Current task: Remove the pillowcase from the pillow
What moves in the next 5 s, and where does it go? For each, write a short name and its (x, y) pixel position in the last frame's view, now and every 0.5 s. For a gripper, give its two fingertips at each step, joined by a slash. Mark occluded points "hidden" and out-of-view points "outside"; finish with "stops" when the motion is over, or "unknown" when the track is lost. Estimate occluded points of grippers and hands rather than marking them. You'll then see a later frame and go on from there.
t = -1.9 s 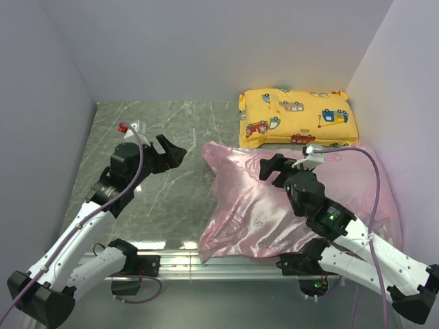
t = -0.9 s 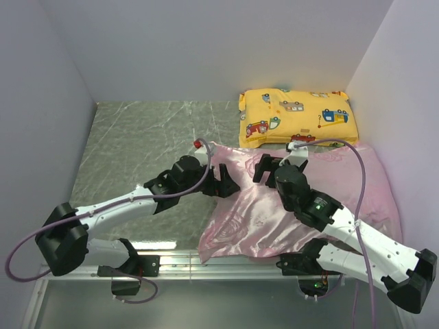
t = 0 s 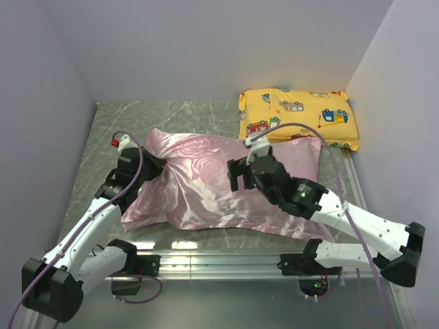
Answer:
pink satin pillowcase: (228, 183) (228, 182) (214, 175) (216, 163) (202, 172) (197, 174) (194, 172) (194, 171) (193, 170) (192, 169) (190, 168)
robot's left gripper: (164, 161)/(164, 161) (164, 159)/(164, 159) (156, 141)/(160, 139) (140, 104)/(159, 98) (165, 146)/(183, 140) (193, 153)/(193, 153) (186, 120)/(186, 120) (177, 121)/(177, 121) (154, 118)/(156, 117) (177, 119)/(199, 115) (200, 154)/(208, 154)
robot's right gripper: (228, 173)/(251, 164) (219, 197)/(237, 180) (216, 165)/(216, 165) (211, 127)/(211, 127) (207, 151)/(207, 151) (200, 123)/(215, 123) (243, 152)/(260, 153) (255, 170)/(255, 170) (262, 169)/(262, 169) (261, 167)/(261, 167) (254, 163)/(267, 164)

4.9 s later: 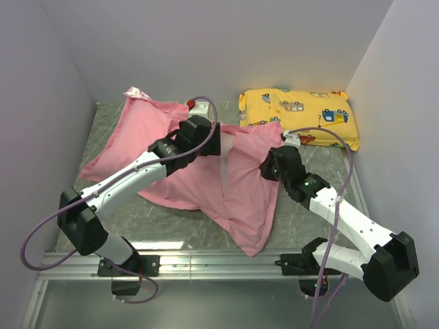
pink satin pillowcase: (190, 168) (190, 168) (184, 166) (178, 162) (176, 160) (175, 159) (174, 158) (173, 153) (169, 145) (164, 139) (162, 142)
white pillow: (189, 166) (189, 166) (185, 164) (181, 160) (178, 158) (177, 157) (175, 156) (173, 151) (169, 143) (163, 137) (159, 141)
robot's left gripper: (198, 142)/(219, 144) (205, 155)/(205, 155) (198, 151)/(198, 151) (186, 146)/(186, 146) (188, 146)/(208, 144) (216, 154)/(240, 159) (230, 164)/(230, 164) (230, 151)/(230, 151) (215, 136)/(215, 136) (203, 123)/(203, 123) (197, 116)/(197, 116)
robot's right gripper: (261, 165)/(263, 166) (227, 155)/(247, 154) (241, 165)/(247, 165) (257, 177)/(257, 177) (250, 175)/(250, 175) (251, 174)/(251, 174) (251, 175)/(251, 175) (244, 176)/(244, 176) (250, 179)/(250, 179) (245, 175)/(245, 175) (236, 177)/(236, 177)

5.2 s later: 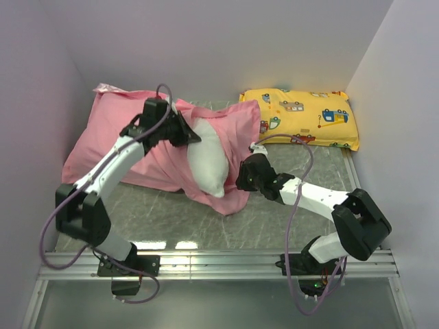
pink satin pillowcase: (162, 146) (165, 155) (165, 156) (165, 158) (165, 158) (160, 160) (159, 168) (164, 176) (171, 172) (158, 166) (152, 165)
white pillow: (158, 145) (159, 154) (159, 155) (157, 157) (159, 157) (164, 161) (170, 166) (182, 166) (185, 162) (173, 160) (169, 161)
robot's left gripper: (201, 139)/(201, 139) (203, 158)/(203, 158) (198, 159)/(198, 159) (194, 162)/(194, 162) (195, 163)/(195, 163) (189, 166)/(189, 166) (201, 153)/(201, 152) (203, 141)/(203, 141) (204, 133)/(204, 133) (193, 136)/(193, 136) (215, 147)/(215, 147)
robot's right gripper: (237, 182)/(243, 182) (229, 165)/(246, 164) (245, 156)/(245, 156) (227, 156)/(239, 154) (226, 163)/(226, 163) (257, 145)/(257, 145) (217, 148)/(217, 148) (219, 143)/(225, 148) (254, 138)/(266, 146) (258, 139)/(269, 148) (230, 163)/(245, 161)

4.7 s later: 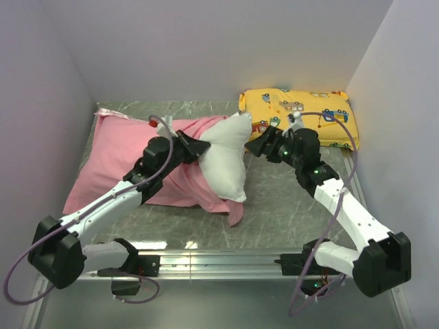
pink satin pillowcase: (151, 165) (152, 164) (153, 162) (153, 160) (154, 161) (154, 161) (154, 160) (155, 157) (157, 155) (158, 159) (155, 162)
white pillow: (169, 160) (170, 162) (170, 161) (170, 160) (171, 160) (171, 160) (171, 158) (181, 157) (193, 159) (193, 172) (193, 178)
robot's left gripper: (209, 143)/(209, 143) (220, 151)/(220, 151) (225, 151)/(225, 151) (208, 138)/(225, 133) (150, 163)/(168, 148) (141, 178)/(155, 162) (147, 166)/(147, 166) (110, 133)/(110, 133) (108, 146)/(108, 146) (94, 149)/(105, 133) (165, 115)/(185, 108)
robot's right gripper: (246, 144)/(259, 148) (228, 180)/(245, 176) (225, 184)/(241, 179) (234, 178)/(234, 178) (235, 177)/(235, 177) (236, 177)/(236, 177) (235, 174)/(235, 174) (246, 151)/(246, 151) (255, 174)/(255, 174) (259, 176)/(278, 176) (233, 160)/(247, 161)

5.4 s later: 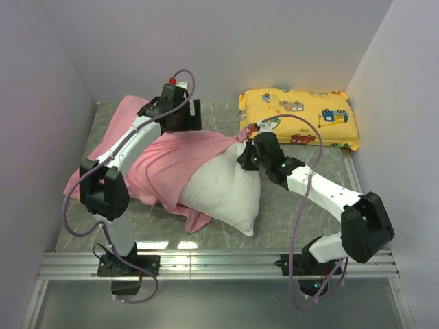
pink satin pillowcase: (151, 163) (151, 163) (149, 164) (149, 163) (155, 162) (161, 162) (162, 159) (159, 157) (154, 159) (150, 180) (163, 189)
white pillow: (194, 179) (194, 179) (195, 178) (197, 175) (201, 173) (205, 175) (208, 176) (213, 176) (207, 177) (195, 189) (191, 190)
robot's left gripper: (181, 128)/(201, 127) (198, 135)/(217, 140) (204, 139)/(204, 139) (164, 123)/(164, 123) (163, 120)/(165, 120) (147, 105)/(167, 98) (160, 165)/(180, 158) (160, 181)/(178, 171) (155, 159)/(155, 159) (173, 111)/(186, 108) (162, 111)/(182, 105)
robot's right gripper: (238, 160)/(238, 160) (239, 160)/(239, 160) (240, 158)/(240, 158) (252, 152)/(252, 152) (261, 155)/(261, 155) (257, 154)/(275, 156) (218, 186)/(238, 174) (214, 211)/(229, 193) (208, 189)/(208, 189) (224, 163)/(224, 163) (224, 163)/(224, 163)

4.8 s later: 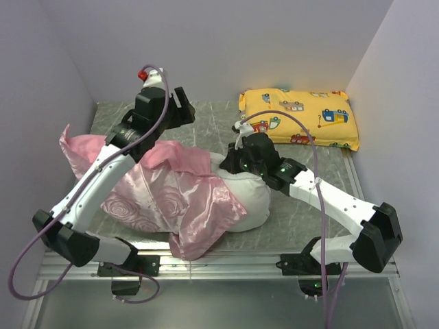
pink satin pillowcase: (158, 190) (169, 187) (172, 179) (173, 175) (152, 169) (151, 165) (153, 164) (152, 161) (148, 157) (159, 156) (170, 155)
white pillow: (191, 191) (193, 188) (199, 187) (202, 187) (202, 179) (195, 171) (194, 178) (197, 180) (201, 181) (206, 184) (211, 187)
robot's left gripper: (174, 113)/(194, 109) (149, 122)/(165, 109) (153, 151)/(163, 133) (153, 139)/(153, 139) (100, 139)/(100, 139) (107, 143)/(107, 143) (109, 139)/(109, 139) (108, 137)/(108, 137) (109, 101)/(109, 101) (141, 104)/(158, 92) (137, 150)/(153, 134)
robot's right gripper: (221, 166)/(221, 166) (231, 162)/(231, 162) (235, 163)/(235, 163) (237, 164)/(237, 164) (242, 160)/(242, 160) (244, 150)/(257, 149) (202, 162)/(220, 148) (187, 191)/(199, 178) (210, 159)/(210, 159) (229, 156)/(230, 156) (225, 148)/(244, 145)

